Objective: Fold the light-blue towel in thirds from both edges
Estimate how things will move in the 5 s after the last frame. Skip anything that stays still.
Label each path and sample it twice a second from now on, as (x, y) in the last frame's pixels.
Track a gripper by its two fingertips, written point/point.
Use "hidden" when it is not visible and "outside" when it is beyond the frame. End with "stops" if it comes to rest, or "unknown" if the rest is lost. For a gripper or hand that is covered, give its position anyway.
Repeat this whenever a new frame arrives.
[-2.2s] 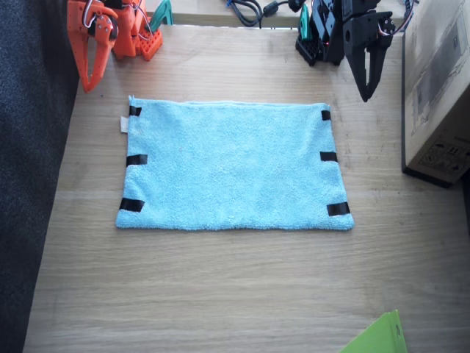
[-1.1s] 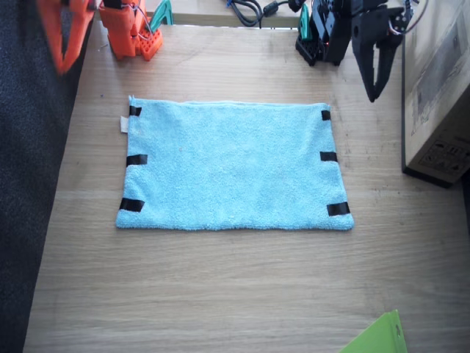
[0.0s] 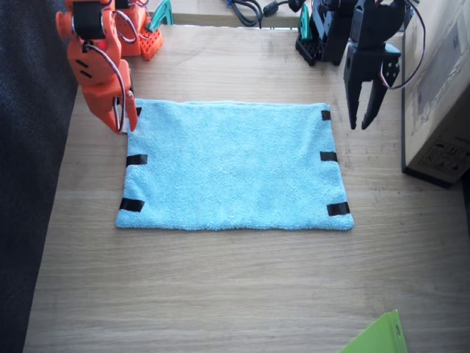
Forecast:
light-blue towel: (234, 166) (234, 166) (234, 166) (234, 166) (234, 166) (234, 166) (234, 166) (234, 166) (234, 166) (238, 166) (246, 166)
left gripper: (118, 133)/(133, 131) (120, 135)/(134, 132) (121, 138)/(135, 134) (124, 138)/(138, 134) (126, 138)/(141, 134) (126, 139)/(141, 135) (127, 141)/(141, 136) (129, 141)/(140, 137) (132, 135)/(140, 132) (147, 124)/(154, 120) (173, 119)/(180, 113)
right gripper: (353, 129)/(363, 129) (340, 128)/(353, 130) (326, 126)/(343, 130) (325, 131)/(341, 135) (324, 135)/(339, 139) (323, 134)/(338, 138) (322, 134)/(336, 137) (322, 134)/(332, 135) (322, 131)/(327, 129) stops

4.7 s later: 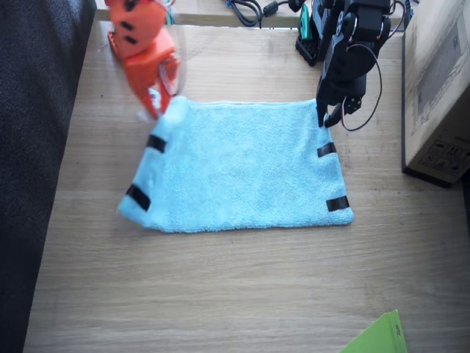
light-blue towel: (240, 166) (250, 165) (260, 164) (267, 163) (266, 163) (264, 162) (255, 161) (248, 161) (243, 160) (238, 160) (238, 160)
left gripper: (156, 119)/(164, 113) (185, 120)/(191, 113) (213, 120)/(217, 113) (233, 116)/(239, 106) (221, 115)/(234, 97) (162, 152)/(181, 139) (153, 157)/(172, 143) (151, 159)/(170, 146) (152, 160)/(172, 147) stops
right gripper: (321, 127)/(326, 126) (320, 128)/(325, 127) (320, 129)/(325, 127) (319, 129)/(324, 128) (318, 128)/(323, 126) (311, 119)/(317, 118) (285, 106)/(291, 107) (265, 105)/(269, 105) (247, 112)/(250, 111) (229, 118)/(231, 116) (243, 104)/(248, 103)

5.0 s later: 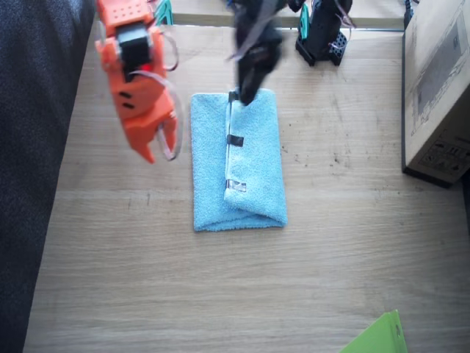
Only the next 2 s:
left gripper: (153, 163)/(172, 151) (101, 134)/(106, 130) (92, 111)/(97, 109) (88, 95)/(92, 94) (86, 93)/(91, 91)
right gripper: (243, 104)/(248, 103) (428, 116)/(432, 114) (379, 116)/(382, 113) (367, 104)/(371, 102) (368, 101)/(372, 99)

